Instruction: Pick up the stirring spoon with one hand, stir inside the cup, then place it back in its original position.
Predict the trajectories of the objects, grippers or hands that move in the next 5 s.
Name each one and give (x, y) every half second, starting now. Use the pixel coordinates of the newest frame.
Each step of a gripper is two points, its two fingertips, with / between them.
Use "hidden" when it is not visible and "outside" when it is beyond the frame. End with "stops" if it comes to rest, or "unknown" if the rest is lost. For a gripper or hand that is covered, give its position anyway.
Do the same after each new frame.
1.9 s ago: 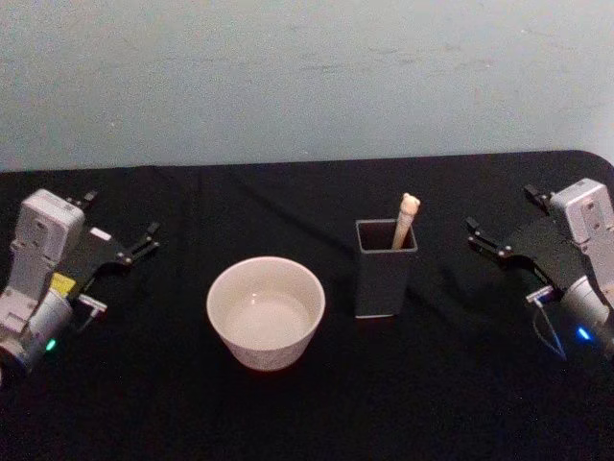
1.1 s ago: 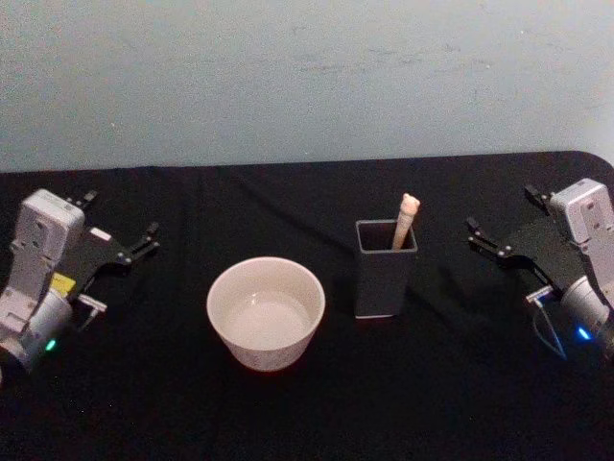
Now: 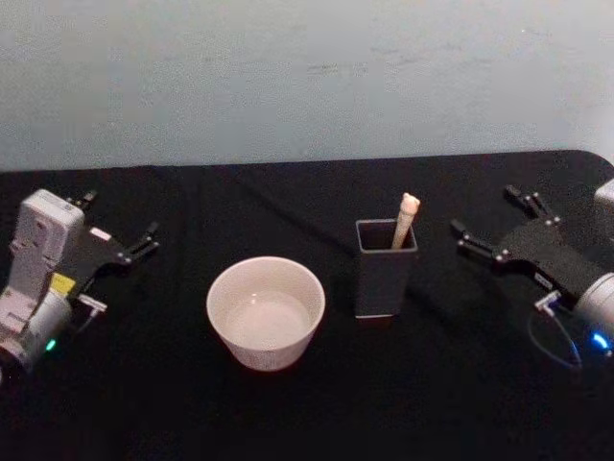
metal spoon with cream handle: (395, 248) (395, 248) (395, 248) (395, 248) (395, 248) (395, 248) (396, 247) (397, 246) (398, 230) (398, 186) (372, 159)
robot's right gripper: (456, 227)/(507, 194) (414, 243)/(459, 206) (389, 214)/(434, 186) (383, 213)/(427, 189) (382, 213)/(426, 190) (385, 211)/(421, 192) (396, 205)/(412, 197) (400, 204)/(410, 199) (403, 188)/(413, 183) (415, 129)/(425, 125) (392, 93)/(402, 90)

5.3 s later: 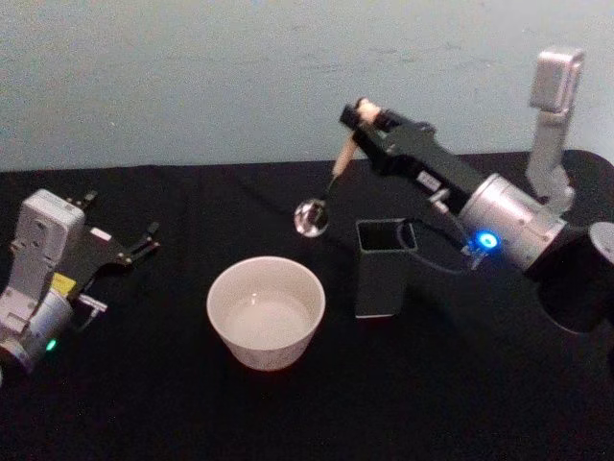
metal spoon with cream handle: (338, 170) (293, 222) (271, 266) (250, 284) (254, 265) (280, 263) (267, 291) (254, 267) (257, 272) (265, 288) (269, 282)
robot's right gripper: (350, 113)/(359, 109) (289, 172)/(298, 165) (259, 225)/(267, 214) (225, 252)/(232, 240) (230, 220)/(237, 210) (265, 218)/(273, 208) (248, 259)/(255, 247) (229, 229)/(237, 218) (259, 205)/(268, 196) (261, 246)/(268, 235) (226, 246)/(234, 235)

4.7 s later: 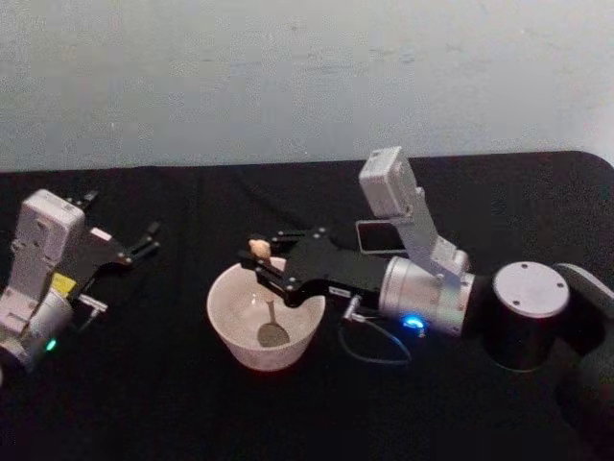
metal spoon with cream handle: (268, 295) (270, 274) (274, 262) (277, 282) (258, 292) (248, 278) (269, 246) (286, 216) (303, 186) (357, 156) (392, 165)
robot's right gripper: (246, 255)/(254, 244) (225, 236)/(233, 226) (256, 217)/(264, 207) (254, 258)/(261, 247) (217, 271)/(224, 259) (215, 243)/(223, 232) (241, 212)/(250, 202) (255, 190)/(264, 182) (288, 135)/(298, 130) (364, 89)/(375, 86) (401, 107)/(412, 104)

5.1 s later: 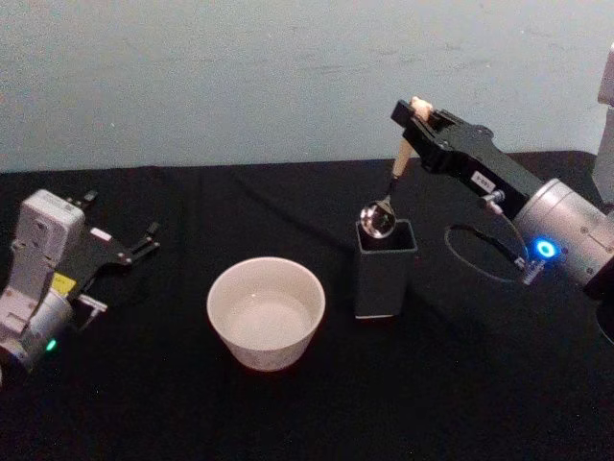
metal spoon with cream handle: (398, 169) (396, 198) (393, 226) (392, 236) (391, 246) (391, 249) stops
robot's right gripper: (404, 110)/(414, 108) (399, 143)/(409, 140) (391, 177)/(401, 175) (389, 191)/(398, 188) (390, 198)/(400, 195) (391, 200)/(401, 198) (387, 199)/(403, 195) (377, 202)/(411, 193) (381, 181)/(427, 171) (457, 164)/(521, 157) (469, 215)/(531, 211)

